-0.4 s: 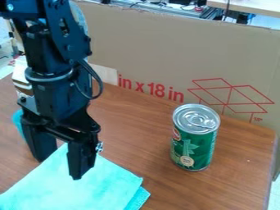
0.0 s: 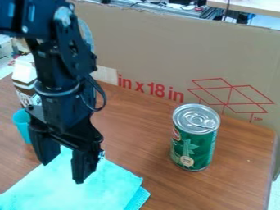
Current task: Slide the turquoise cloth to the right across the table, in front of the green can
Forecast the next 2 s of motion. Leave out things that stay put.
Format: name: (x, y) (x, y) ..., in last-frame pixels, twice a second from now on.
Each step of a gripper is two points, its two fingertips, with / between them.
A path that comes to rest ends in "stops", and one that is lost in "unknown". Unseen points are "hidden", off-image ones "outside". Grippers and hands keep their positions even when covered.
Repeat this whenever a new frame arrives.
turquoise cloth: (75, 184) (75, 184) (75, 184) (129, 187) (161, 189)
black robot gripper: (47, 164)/(79, 182) (52, 179)/(80, 197) (56, 192)/(82, 208) (109, 200)/(140, 208) (140, 206)/(174, 208)

